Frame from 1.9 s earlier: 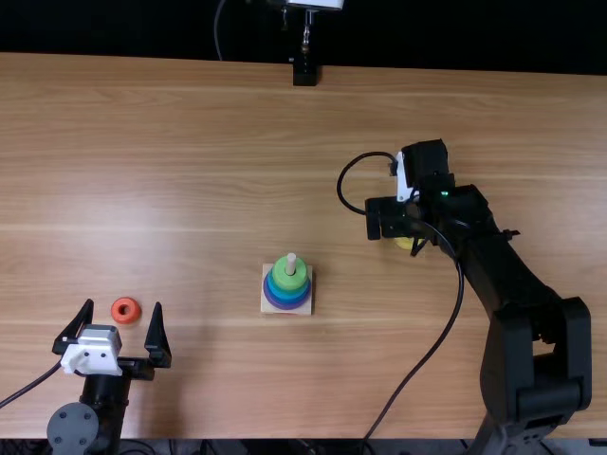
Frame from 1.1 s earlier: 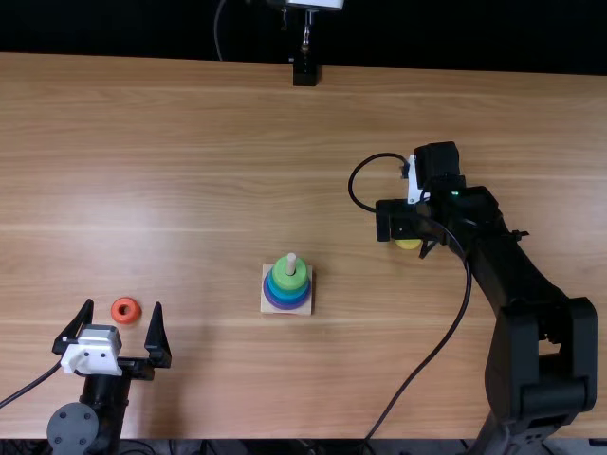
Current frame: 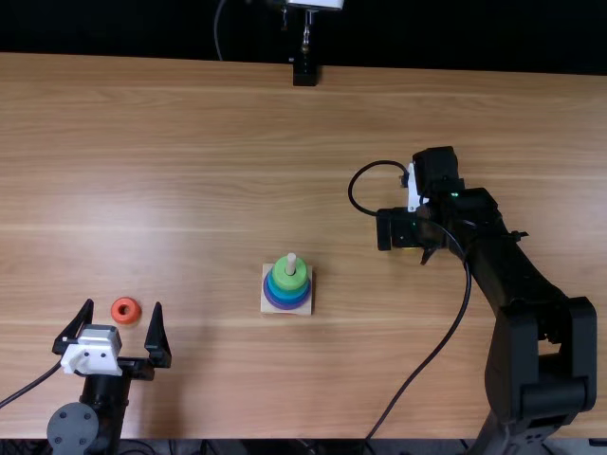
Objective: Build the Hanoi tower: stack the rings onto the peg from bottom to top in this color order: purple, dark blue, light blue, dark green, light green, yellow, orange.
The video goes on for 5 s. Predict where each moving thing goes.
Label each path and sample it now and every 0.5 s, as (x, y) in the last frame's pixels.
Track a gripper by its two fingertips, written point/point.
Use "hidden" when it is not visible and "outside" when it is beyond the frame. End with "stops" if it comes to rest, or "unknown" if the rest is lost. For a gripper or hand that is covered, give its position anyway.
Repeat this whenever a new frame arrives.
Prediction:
yellow ring: (409, 236) (409, 236) (409, 236) hidden hidden hidden hidden (377, 244) (353, 234) hidden hidden
robot's right gripper: (380, 231)/(432, 228) (381, 233)/(432, 229) (381, 233)/(432, 229) (381, 233)/(432, 230) (385, 236)/(426, 233) (390, 234)/(419, 232) (392, 237)/(419, 235) (357, 247)/(385, 240) (331, 239)/(360, 228) (311, 236)/(341, 222) (287, 241)/(317, 225)

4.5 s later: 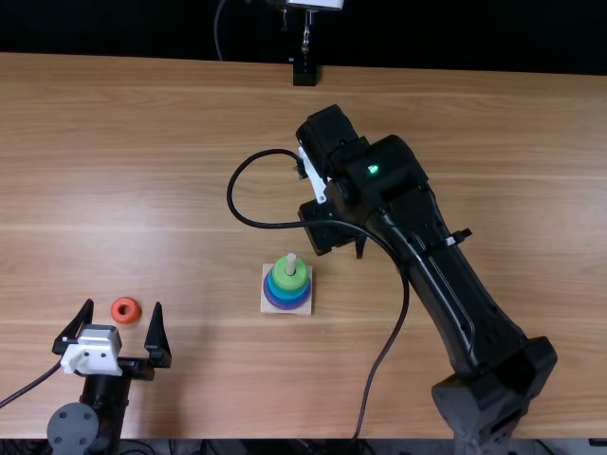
robot's right gripper: (311, 236)/(340, 222) (285, 242)/(315, 226) (278, 252)/(308, 235) (271, 262)/(301, 244) (273, 267)/(303, 249) (273, 267)/(303, 249) (275, 268)/(305, 251) (276, 267)/(306, 249) (270, 258)/(299, 241) (274, 264)/(302, 247) (266, 266)/(311, 240)

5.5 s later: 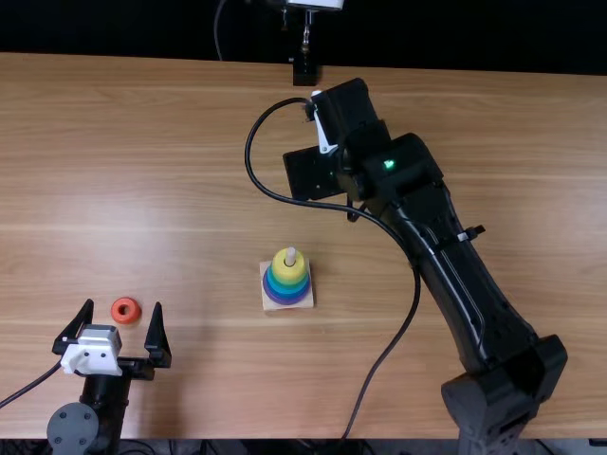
robot's left gripper: (96, 300)/(159, 304) (96, 300)/(159, 304) (96, 300)/(159, 304) (96, 300)/(159, 304) (96, 300)/(159, 304) (96, 300)/(159, 304) (96, 300)/(159, 304) (96, 300)/(159, 304) (96, 300)/(159, 304) (95, 300)/(160, 305) (81, 275)/(151, 280)
robot's right gripper: (291, 170)/(347, 153) (417, 117)/(490, 117) (496, 212)/(569, 224) (499, 283)/(578, 296) (502, 297)/(582, 311) (498, 296)/(577, 309) (459, 307)/(526, 311) stops

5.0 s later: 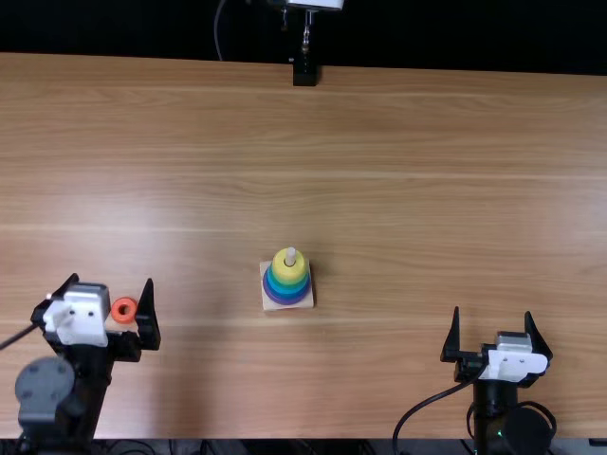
robot's left gripper: (81, 275)/(151, 280) (81, 283)/(144, 279) (81, 299)/(140, 290) (80, 303)/(139, 299) (82, 308)/(140, 304) (84, 313)/(141, 309) (84, 328)/(142, 324) (84, 323)/(141, 320) (82, 314)/(140, 311) (92, 313)/(131, 311) (98, 313)/(125, 311)

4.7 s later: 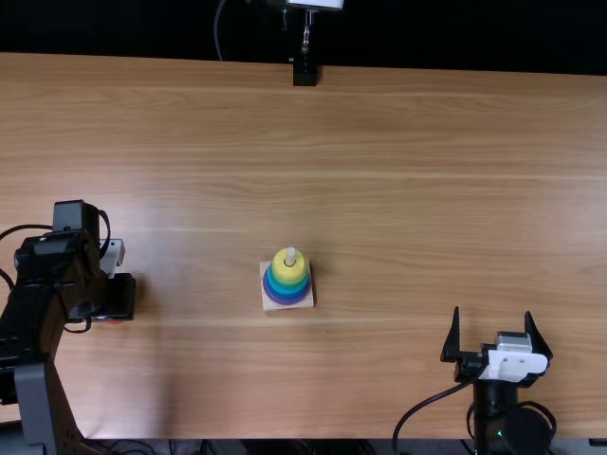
orange ring: (115, 311) (117, 301) (122, 290) hidden hidden hidden hidden hidden hidden hidden hidden
robot's left gripper: (96, 313)/(127, 311) (100, 313)/(127, 312) (108, 289)/(136, 291) (143, 259)/(174, 264) (207, 241)/(238, 247) (261, 229)/(292, 237) (269, 234)/(299, 240) (274, 237)/(305, 244) (271, 244)/(301, 250) (274, 246)/(305, 253) (276, 249)/(307, 256)

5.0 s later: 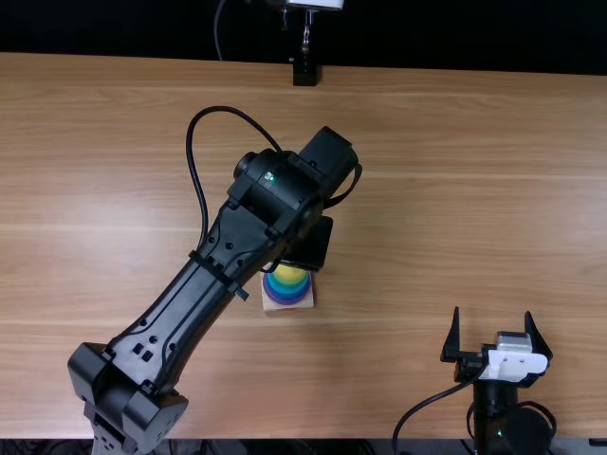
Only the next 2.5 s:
robot's left gripper: (276, 249)/(307, 256) (267, 249)/(319, 256) (205, 211)/(267, 210) (114, 189)/(186, 193) (83, 260)/(156, 265) (84, 294)/(152, 296)

